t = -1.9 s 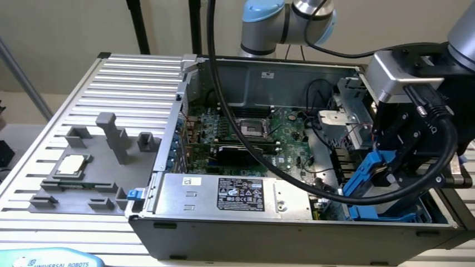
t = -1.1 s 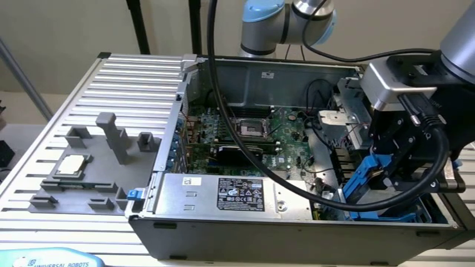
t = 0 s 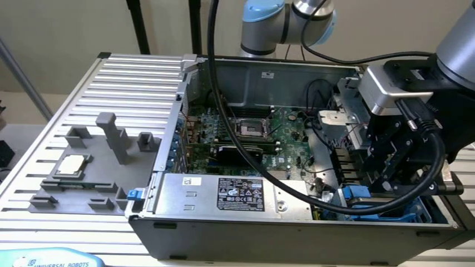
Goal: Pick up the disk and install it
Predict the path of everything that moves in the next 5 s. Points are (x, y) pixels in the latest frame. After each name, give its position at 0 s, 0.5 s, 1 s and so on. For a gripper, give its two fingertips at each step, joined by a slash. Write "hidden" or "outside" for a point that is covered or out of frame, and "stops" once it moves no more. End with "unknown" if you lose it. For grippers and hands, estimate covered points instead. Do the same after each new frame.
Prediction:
black two-finger gripper: (363, 173)/(370, 190) (363, 171)/(372, 190) (365, 170)/(374, 189) (367, 169)/(376, 188) (370, 168)/(379, 187) (372, 167)/(382, 185) (378, 165)/(387, 181) (387, 161)/(395, 174) (396, 157)/(402, 167) (396, 158)/(402, 167) (392, 163)/(397, 172)

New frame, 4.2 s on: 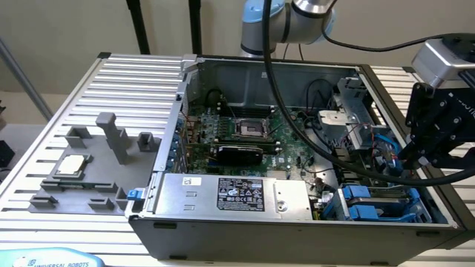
black two-finger gripper: (399, 155)/(405, 165) (395, 160)/(400, 169) (390, 166)/(395, 174) (385, 171)/(391, 179) (382, 175)/(387, 183) (383, 174)/(391, 186) (385, 173)/(394, 190) (387, 172)/(397, 193) (389, 172)/(401, 197) (392, 171)/(404, 196) (395, 170)/(408, 195)

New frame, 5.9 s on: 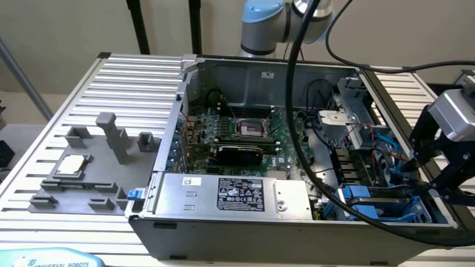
black two-finger gripper: (402, 168)/(414, 193) (403, 171)/(415, 194) (404, 173)/(416, 195) (405, 175)/(416, 196) (405, 177)/(415, 195) (405, 179)/(413, 193) (405, 181)/(411, 192) (404, 182)/(409, 190) (402, 182)/(407, 189) (397, 182)/(402, 189) (391, 182)/(396, 189)

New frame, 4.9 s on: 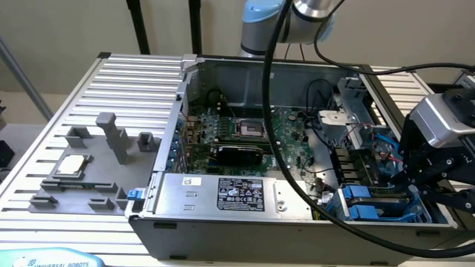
black two-finger gripper: (392, 182)/(396, 189) (390, 184)/(394, 191) (388, 184)/(392, 192) (387, 184)/(392, 191) (386, 183)/(391, 191) (385, 183)/(390, 191) stops

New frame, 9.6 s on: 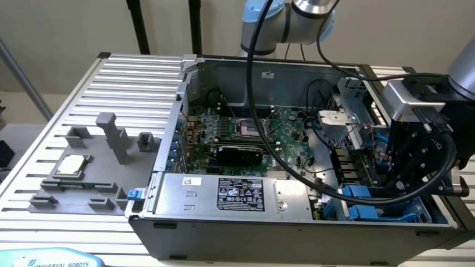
black two-finger gripper: (380, 182)/(384, 189) (380, 182)/(385, 189) (381, 181)/(385, 189) (381, 181)/(386, 189) (385, 177)/(389, 184) (393, 165)/(398, 172) (392, 162)/(396, 168) (387, 162)/(391, 169) (381, 163)/(386, 170) (379, 165)/(384, 171) (378, 166)/(382, 173)

